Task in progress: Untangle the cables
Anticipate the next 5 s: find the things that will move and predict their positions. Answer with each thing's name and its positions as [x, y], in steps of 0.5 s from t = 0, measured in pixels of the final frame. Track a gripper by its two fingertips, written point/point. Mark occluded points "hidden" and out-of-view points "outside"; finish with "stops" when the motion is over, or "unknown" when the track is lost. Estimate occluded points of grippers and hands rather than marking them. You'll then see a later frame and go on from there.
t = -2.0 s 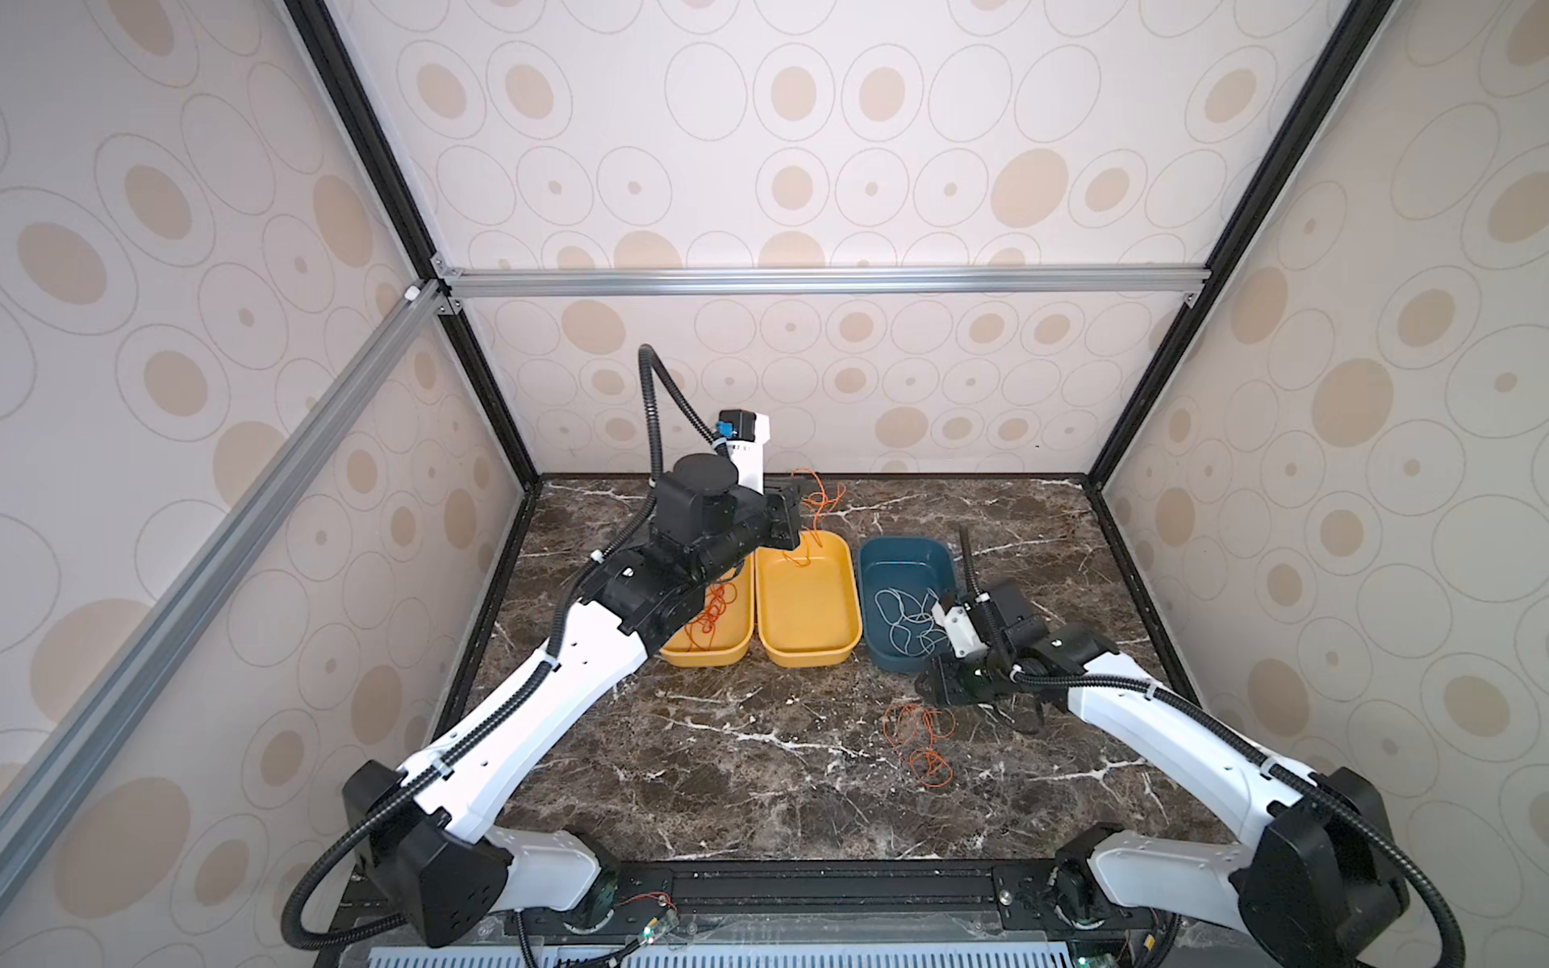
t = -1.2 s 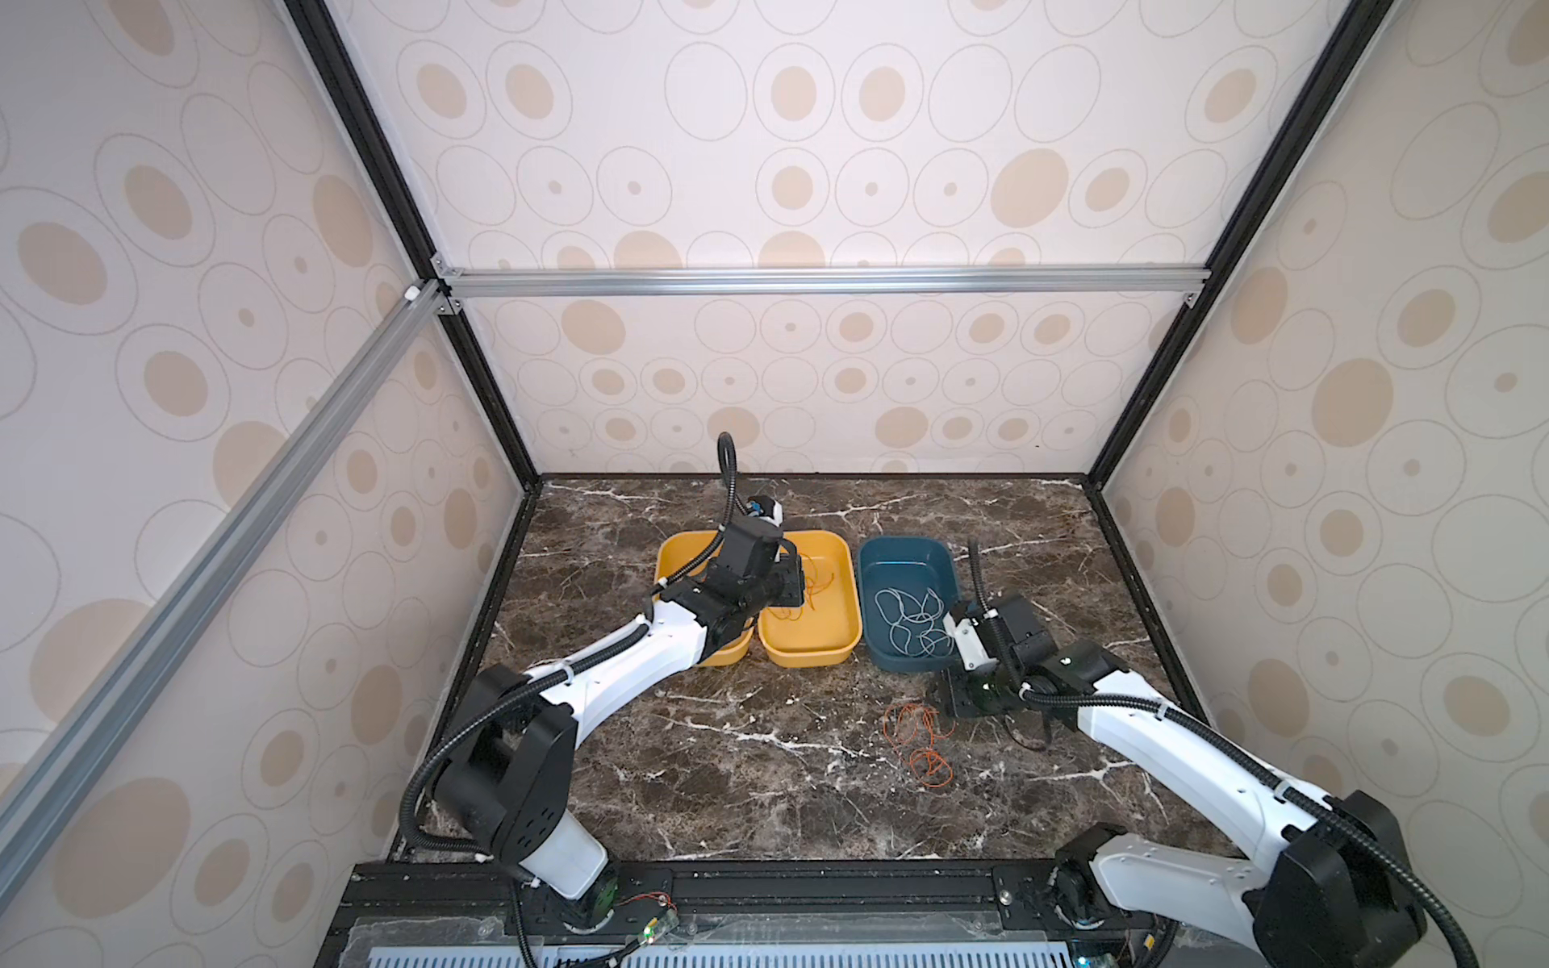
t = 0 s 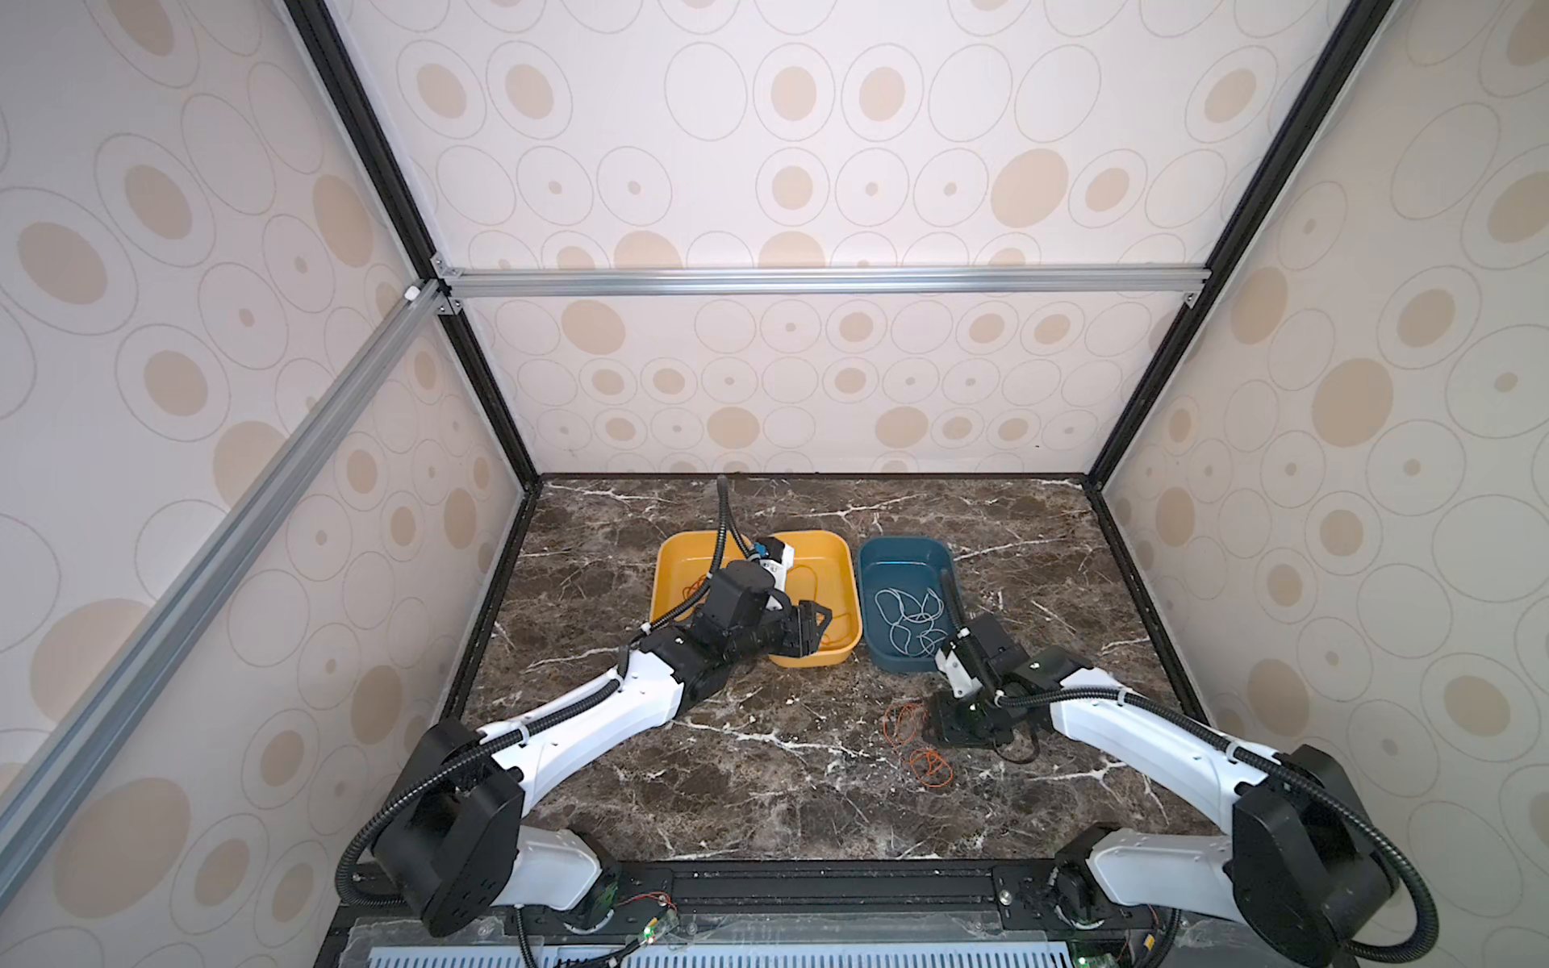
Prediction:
orange cable: [917, 738] [910, 738] [893, 738] [874, 738] [871, 731] [882, 722] [886, 713] [855, 712] [811, 724] stops
robot's left gripper: [800, 615]/[831, 616] [809, 654]/[838, 656] [812, 664]/[840, 667] [812, 707]/[837, 713] [825, 726]/[839, 730] [822, 724]/[822, 724] [779, 703]/[779, 703] [758, 699]/[758, 699] [756, 699]/[756, 699] [759, 694]/[759, 694] [764, 689]/[764, 689]
robot's right gripper: [925, 735]/[950, 736] [923, 726]/[924, 726] [893, 713]/[893, 713] [876, 708]/[876, 708] [869, 707]/[869, 707] [878, 703]/[878, 703] [928, 688]/[928, 688] [912, 710]/[919, 709] [909, 726]/[927, 723] [863, 712]/[891, 710] [849, 703]/[863, 702]

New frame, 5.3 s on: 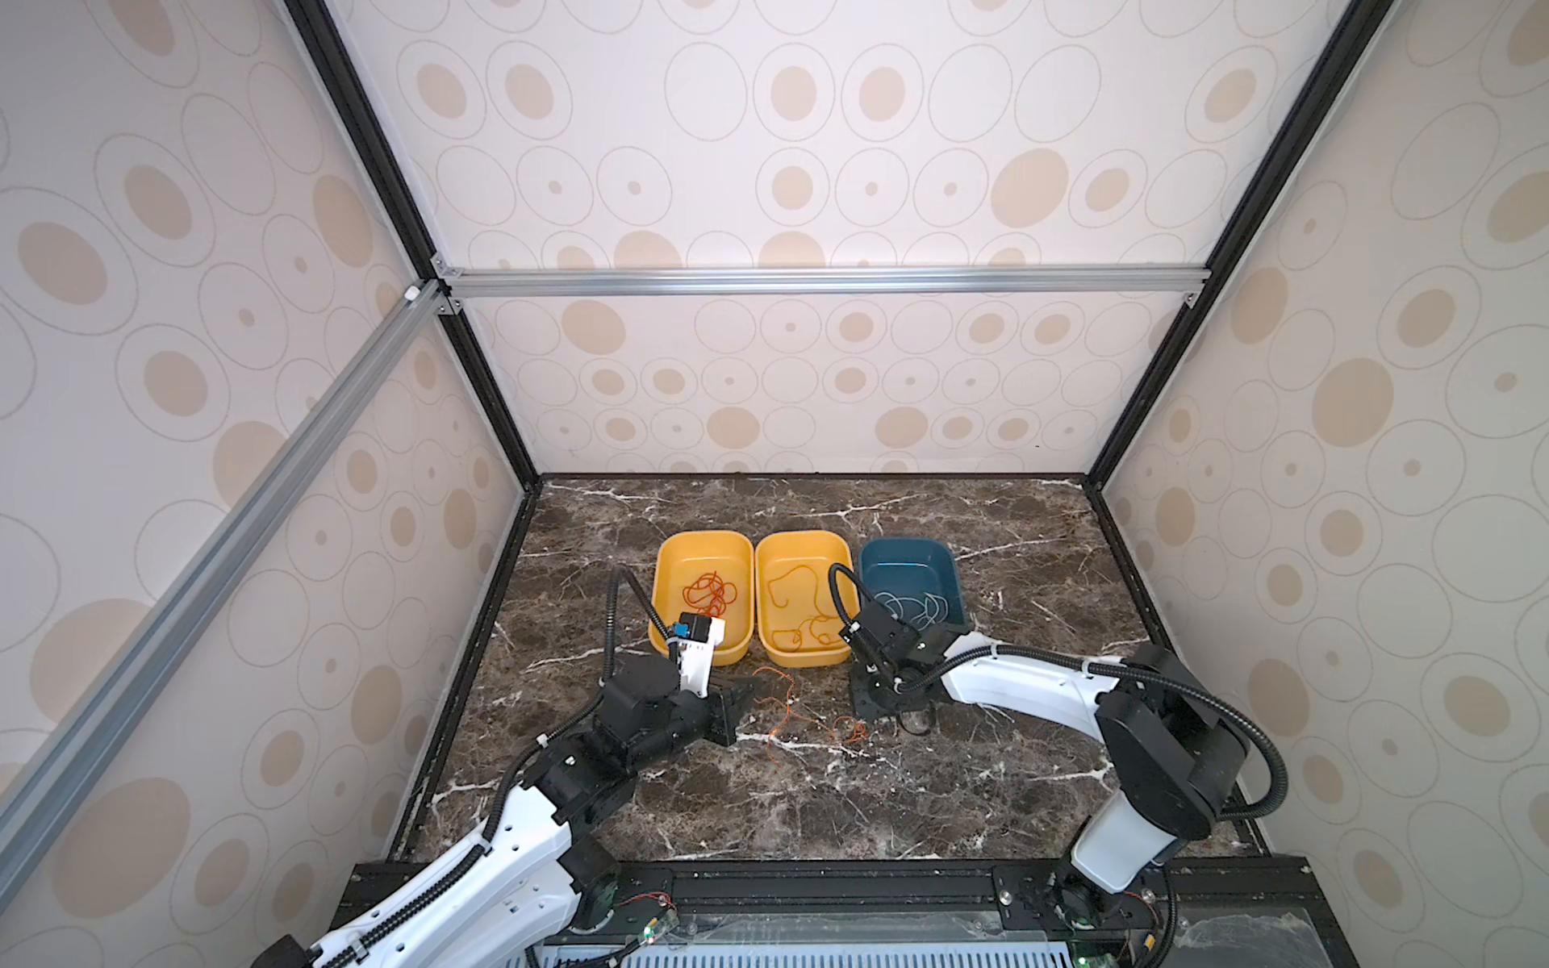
orange cable: [813, 724] [813, 687] [810, 639] [804, 611] [805, 612] [806, 605] stops
robot's left gripper: [759, 682]/[759, 682] [744, 656]/[744, 656] [764, 608]/[764, 608] [780, 581]/[780, 581] [772, 582]/[797, 579] [754, 563]/[789, 559] [680, 567]/[739, 562] [591, 627]/[654, 616] [578, 624]/[639, 615] [572, 607]/[632, 595] [572, 608]/[632, 596]
robot's right gripper: [867, 700]/[867, 700] [877, 651]/[877, 651] [840, 584]/[840, 584] [815, 550]/[815, 550] [801, 559]/[805, 559] [812, 571]/[831, 570] [907, 566]/[953, 564] [1017, 610]/[1084, 622] [1006, 623]/[1067, 631] [993, 600]/[1052, 605] [992, 602]/[1051, 607]

